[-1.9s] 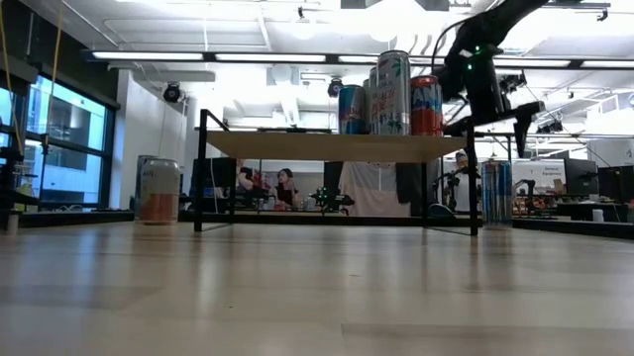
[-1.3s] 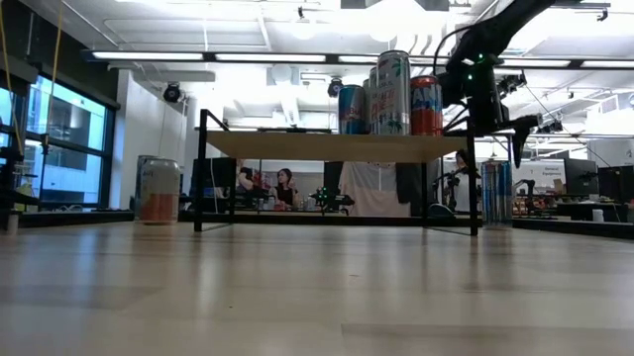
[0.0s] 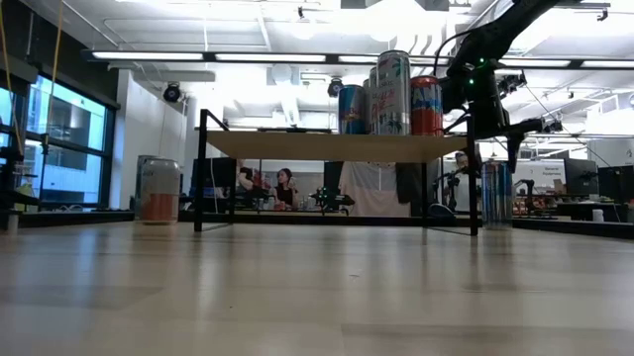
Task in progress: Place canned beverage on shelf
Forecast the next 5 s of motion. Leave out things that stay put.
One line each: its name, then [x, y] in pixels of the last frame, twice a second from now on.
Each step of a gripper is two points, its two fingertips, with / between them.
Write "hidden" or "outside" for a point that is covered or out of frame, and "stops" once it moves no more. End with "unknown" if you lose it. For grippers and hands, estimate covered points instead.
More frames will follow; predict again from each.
tall silver and blue Red Bull can: [497, 194] [498, 194] [499, 195] [497, 187] [486, 153] [453, 87] hidden hidden hidden hidden [260, 6]
robot's right gripper: [486, 176]/[513, 172] [489, 176]/[514, 172] [491, 176]/[516, 172] [491, 173]/[516, 169] [479, 138]/[503, 139] [457, 69]/[474, 80] outside/[425, 5] outside outside outside outside

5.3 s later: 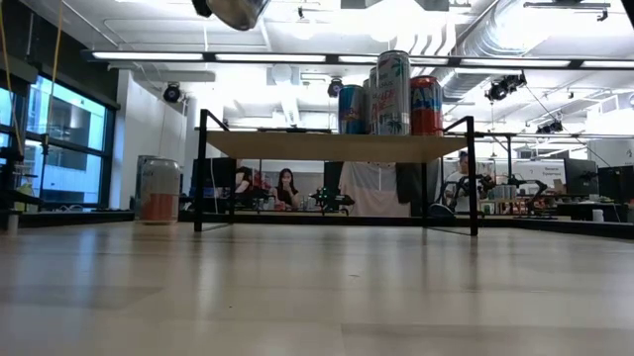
tall silver and blue Red Bull can: [243, 4] [234, 3] [232, 3] [235, 6] [236, 9] [225, 10] [213, 3] [220, 5] [250, 19] [273, 12] [287, 9]
robot's left gripper: outside outside outside outside [271, 3]/outside [250, 10]/outside outside [235, 3]/outside [256, 21]/[265, 9] [282, 11]/outside outside
robot's right gripper: outside outside outside outside outside outside outside/[395, 2] outside/[415, 8] outside outside outside

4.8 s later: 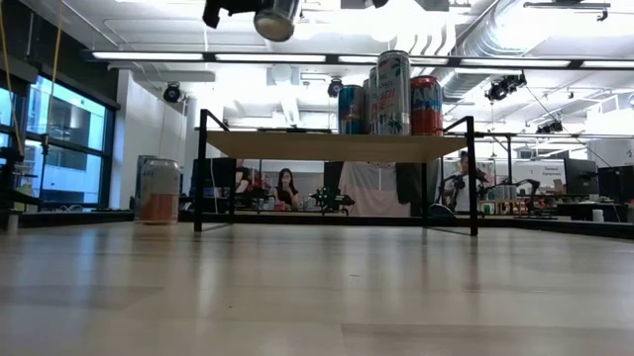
tall silver and blue Red Bull can: [279, 9] [299, 8] [309, 10] [300, 17] [290, 24] [287, 47] [289, 78] [291, 90] stops
robot's left gripper: [289, 4]/outside [307, 3]/outside [299, 4]/outside [236, 2]/outside outside outside stops
robot's right gripper: outside outside outside outside outside [275, 26]/[290, 44] [274, 56]/[290, 69] [275, 63]/[297, 77] stops

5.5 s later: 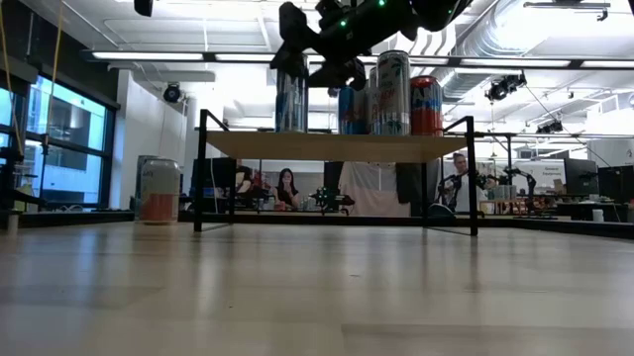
robot's left gripper: outside outside outside outside outside outside outside outside outside [256, 53]/[263, 38] [273, 87]/[279, 76]
robot's right gripper: [273, 66]/[301, 83] [276, 72]/[312, 91] [277, 63]/[312, 79] [274, 58]/[309, 73] [278, 49]/[316, 61] [292, 7]/[328, 27] outside/[382, 4] outside outside outside outside

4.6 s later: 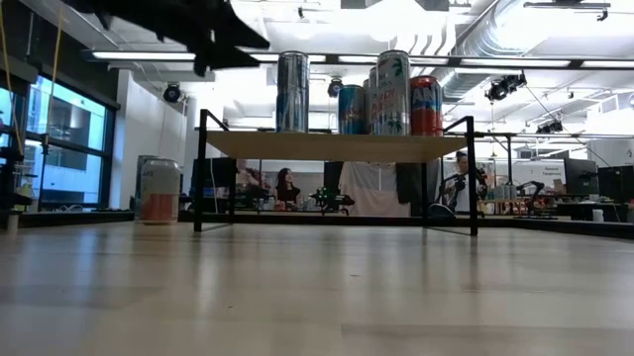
tall silver and blue Red Bull can: [292, 93] [294, 94] [294, 94] [294, 94] [295, 93] [296, 93] [297, 92] [298, 91] [273, 66] [266, 80] [273, 88]
robot's left gripper: [261, 64]/[267, 49] [272, 89]/[279, 78] [274, 85]/[280, 74] [269, 93]/[282, 72] [282, 87]/[289, 60] [296, 98]/[306, 78] [302, 100]/[312, 81] [305, 92]/[309, 84] [275, 65]/[284, 57] [263, 72]/[278, 70] [272, 99]/[288, 95]

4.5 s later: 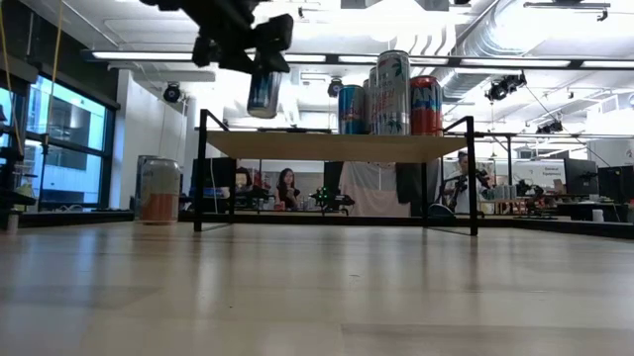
tall silver and blue Red Bull can: [266, 80] [273, 88] [280, 96] [281, 98] [281, 98] [283, 97] [286, 97] [288, 96] [288, 96] [288, 90] [288, 83]
robot's left gripper: [263, 72]/[278, 70] [272, 99]/[288, 95] [274, 101]/[297, 95] [275, 102]/[300, 96] [267, 96]/[304, 85] [280, 72]/[311, 54] [264, 28]/[288, 5] [266, 58]/[270, 28] [280, 97]/[281, 75] [297, 103]/[296, 82] [299, 85]/[300, 74]

